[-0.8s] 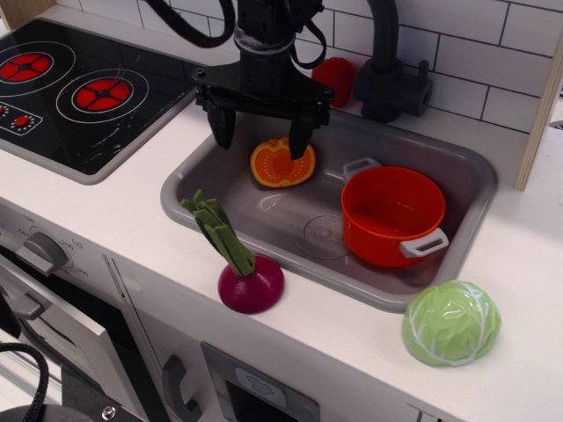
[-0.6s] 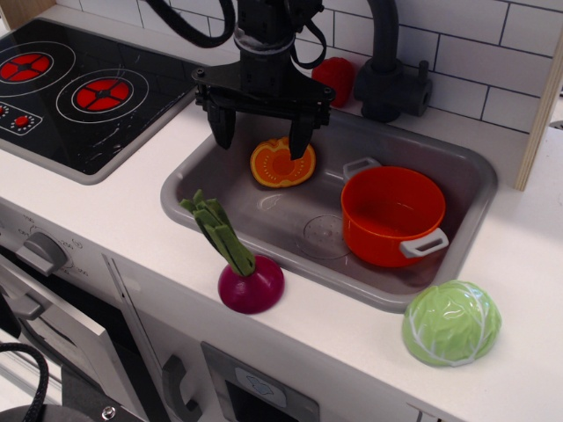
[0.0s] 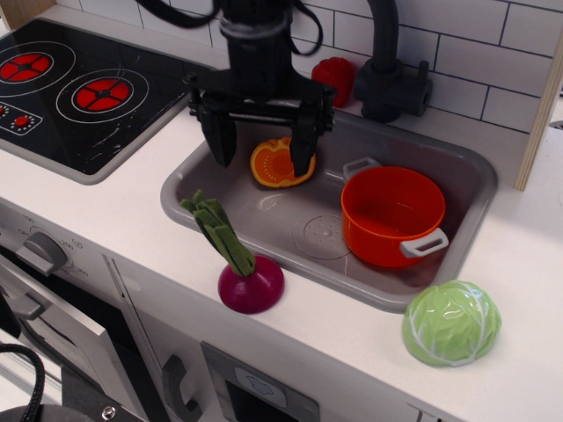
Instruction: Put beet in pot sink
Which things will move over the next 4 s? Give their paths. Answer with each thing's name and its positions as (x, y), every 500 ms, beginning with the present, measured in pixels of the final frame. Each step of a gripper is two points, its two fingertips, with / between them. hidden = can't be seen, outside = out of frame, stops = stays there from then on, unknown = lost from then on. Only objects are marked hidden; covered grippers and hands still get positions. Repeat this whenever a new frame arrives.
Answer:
purple toy beet with green leaves: (239, 263) (239, 264) (239, 268) (239, 272) (248, 245) (279, 178) (345, 167) (380, 189) (392, 207)
black robot gripper: (224, 166)/(301, 176) (202, 199)/(277, 212) (207, 225)/(264, 239) (211, 251)/(251, 265) (228, 237)/(254, 249) (268, 170)/(290, 176) (333, 160)/(355, 163) (361, 179)/(390, 182) (355, 171)/(410, 173)

